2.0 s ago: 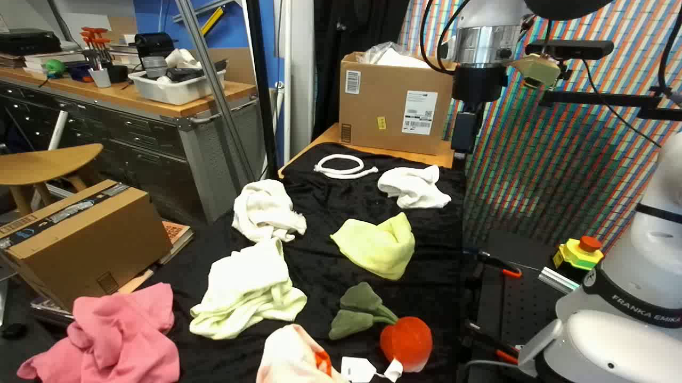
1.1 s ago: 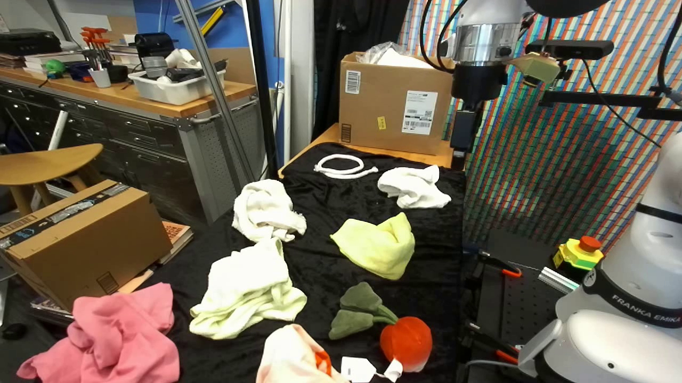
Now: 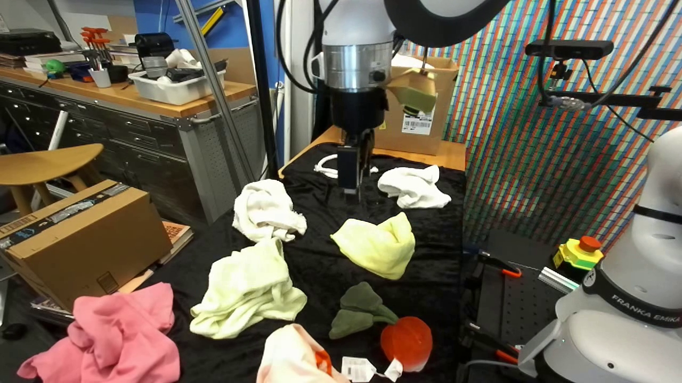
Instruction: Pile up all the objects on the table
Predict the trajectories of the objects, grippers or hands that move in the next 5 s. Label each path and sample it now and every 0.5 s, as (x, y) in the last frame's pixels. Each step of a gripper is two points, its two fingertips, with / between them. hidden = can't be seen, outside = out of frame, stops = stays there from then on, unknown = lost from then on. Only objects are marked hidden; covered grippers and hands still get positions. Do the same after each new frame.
gripper: (363, 175)/(353, 202) (301, 194)/(286, 226) (257, 228)/(241, 268) (223, 260)/(205, 311) (197, 279)/(175, 335) (172, 292)/(144, 348) (138, 314)/(95, 374) (136, 309)/(90, 367) (156, 317)/(124, 374) (142, 324)/(125, 354) (148, 329)/(144, 336)

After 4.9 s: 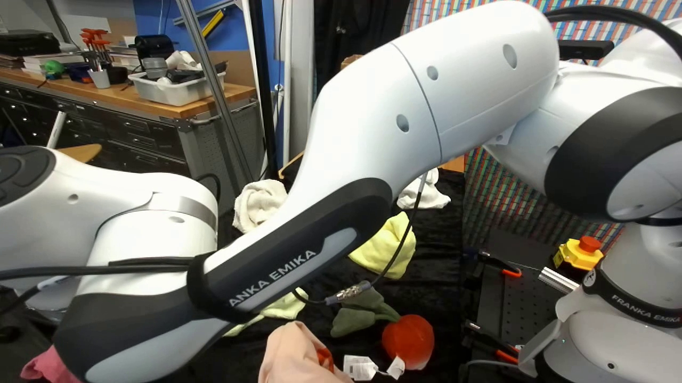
pink cloth: (109, 346) (105, 344) (104, 328) (153, 259) (201, 189) (255, 161) (300, 156) (325, 146) (334, 152) (339, 170) (339, 172)
gripper: (143, 331)/(140, 338) (146, 321)/(143, 328) (115, 291)/(112, 299) (114, 219)/(110, 226) (186, 148)/(183, 153) (263, 137)/(261, 141) (304, 140)/(302, 143) (332, 131)/(330, 133) (337, 118)/(334, 120) (349, 115)/(332, 125) (376, 134)/(351, 149)

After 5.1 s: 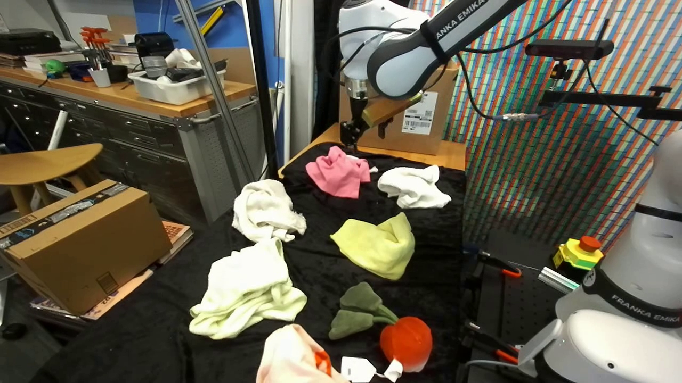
small white cloth: (415, 187) (415, 187) (415, 187) (415, 187) (415, 187) (415, 187) (415, 187) (414, 187) (409, 183) (392, 160) (368, 137)
gripper: (381, 137)/(356, 151) (417, 154)/(394, 169) (427, 169)/(406, 184) (422, 184)/(403, 197) (419, 186)/(400, 199) (419, 179)/(399, 191) (418, 177)/(398, 189) (411, 185)/(402, 190) (404, 182)/(400, 184) (394, 155)/(391, 156) (369, 127)/(364, 128)

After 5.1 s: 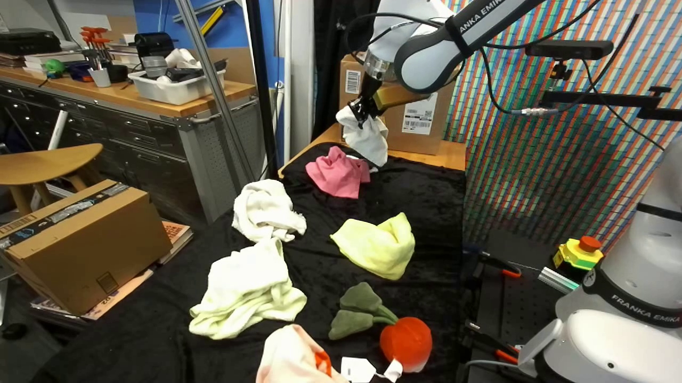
small white cloth: (364, 134) (353, 174) stops
gripper: (366, 126)/(361, 127) (363, 130)/(346, 136) (370, 142)/(346, 156) (367, 174)/(347, 195) (347, 216)/(338, 247) (320, 257)/(314, 289) (306, 293)/(297, 328) (300, 295)/(285, 327) (296, 293)/(276, 320) (300, 307)/(281, 337) (306, 324)/(288, 358)

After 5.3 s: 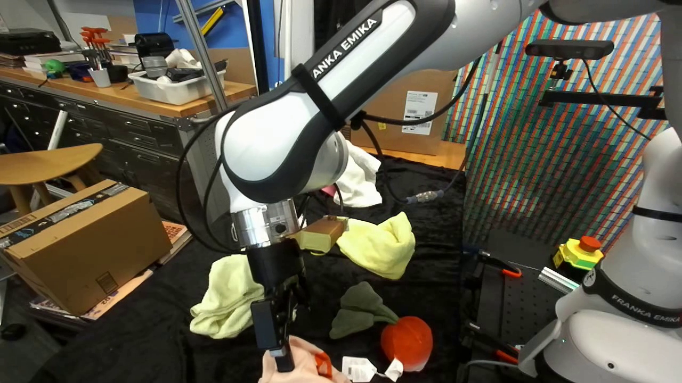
peach cloth: (298, 367) (299, 367) (300, 367) (302, 370) (303, 374) (296, 372) (284, 343) (294, 289) (308, 230) (321, 172) (323, 123)
pale green cloth: (248, 292) (248, 292) (248, 292) (248, 292) (248, 292) (248, 292) (248, 292) (251, 288) (254, 284) stops
gripper: (307, 330)/(290, 366) (307, 343)/outside (303, 353)/outside (307, 364)/outside (310, 378)/outside (297, 378)/outside (275, 314)/(271, 317) (288, 219)/(285, 220) (316, 150)/(314, 149) (331, 106)/(328, 106) (336, 63)/(333, 63)

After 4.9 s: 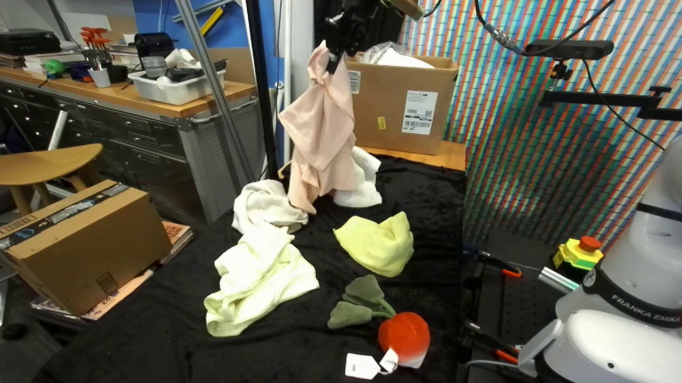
peach cloth: (321, 131) (329, 105) (336, 138) (336, 154) (338, 162) (340, 162) stops
gripper: (335, 72)/(332, 72) (345, 50)/(342, 50) (356, 84)/(353, 84) (369, 121)/(366, 122) (374, 147)/(372, 148) (380, 138)/(364, 145) (381, 115)/(357, 128) (371, 157)/(352, 178) (384, 213)/(371, 242) (395, 258)/(382, 292) (405, 285)/(391, 324)

